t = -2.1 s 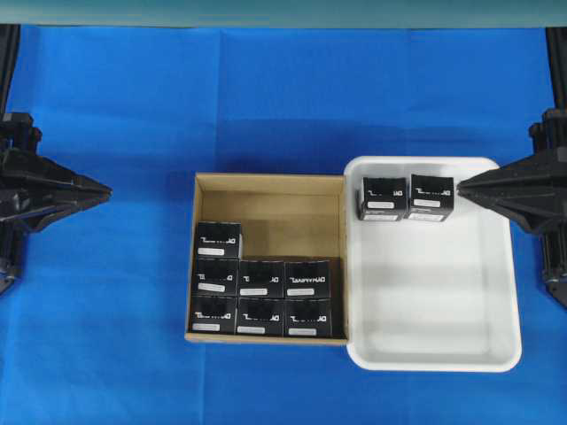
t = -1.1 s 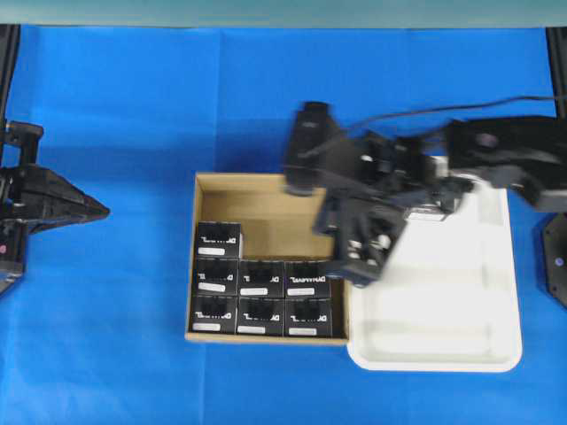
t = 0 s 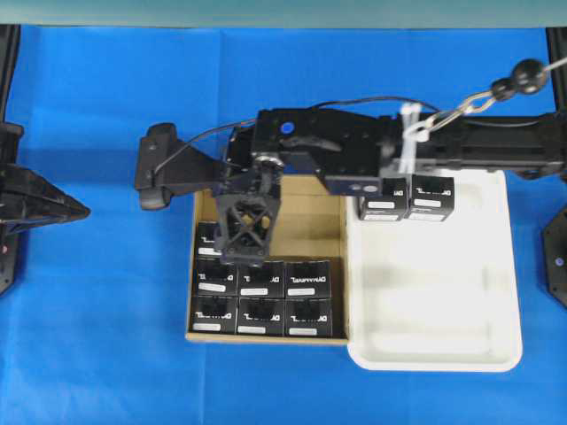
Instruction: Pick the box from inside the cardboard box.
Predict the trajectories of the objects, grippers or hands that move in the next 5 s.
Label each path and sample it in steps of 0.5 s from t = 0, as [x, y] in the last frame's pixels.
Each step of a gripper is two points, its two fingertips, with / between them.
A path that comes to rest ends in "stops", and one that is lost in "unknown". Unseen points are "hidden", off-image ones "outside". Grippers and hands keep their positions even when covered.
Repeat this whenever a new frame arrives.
small black box with white label: [219, 241] [219, 241] [219, 241] [220, 238] [220, 233] [237, 231] [282, 225] [328, 219] [365, 224] [391, 246] [390, 249]
robot's right gripper: [232, 249]/[233, 192] [216, 253]/[216, 199] [213, 256]/[213, 202] [215, 235]/[216, 183] [208, 246]/[208, 192] [217, 256]/[215, 203] [214, 245]/[213, 210] [265, 228]/[265, 188] [380, 252]/[380, 211] [394, 270]/[394, 233] [381, 268]/[380, 232]

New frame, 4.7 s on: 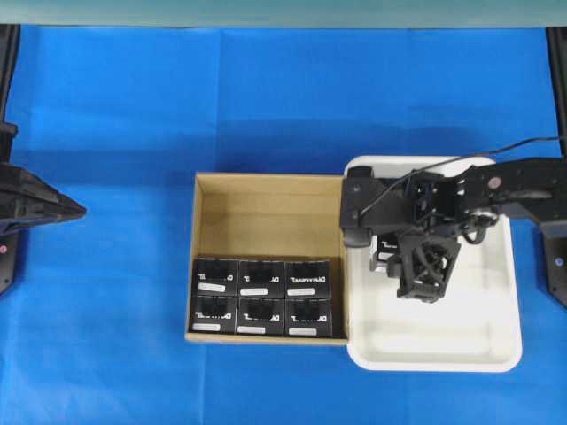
small black box with white label: [394, 251] [387, 247] stops
robot's right gripper: [389, 271]/[388, 234] [380, 266]/[380, 230] [377, 264]/[376, 229] [370, 271]/[370, 217] [363, 264]/[364, 206] [360, 237]/[367, 175] [371, 224]/[378, 157] [416, 230]/[417, 158] [453, 228]/[449, 154] [463, 230]/[457, 156] [488, 228]/[480, 152]

